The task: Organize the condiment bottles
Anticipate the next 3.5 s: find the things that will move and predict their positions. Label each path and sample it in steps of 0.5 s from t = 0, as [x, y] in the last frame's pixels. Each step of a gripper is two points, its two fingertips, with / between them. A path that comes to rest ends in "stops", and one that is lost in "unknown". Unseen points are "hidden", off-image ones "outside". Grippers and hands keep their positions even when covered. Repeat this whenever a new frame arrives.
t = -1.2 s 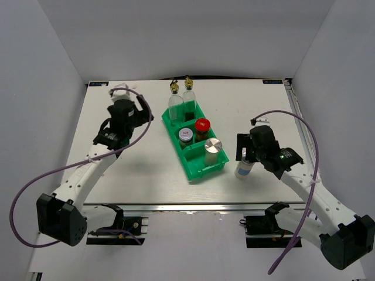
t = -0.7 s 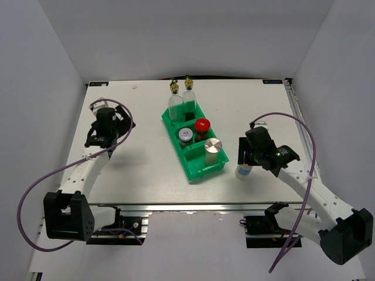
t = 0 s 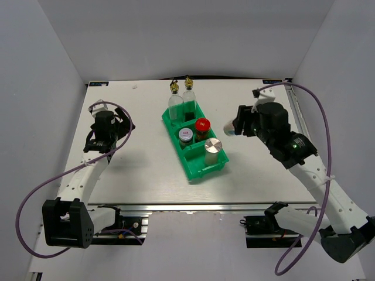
white shaker with blue label: [236, 126] [182, 140] [190, 155] [198, 156] stops
robot's right gripper: [233, 122]/[248, 120] [178, 139]/[188, 128] [184, 155]/[194, 145] [190, 157]/[201, 147] [189, 156]/[200, 147] [186, 154]/[200, 144] [186, 142]/[203, 131] [242, 129]/[263, 131]

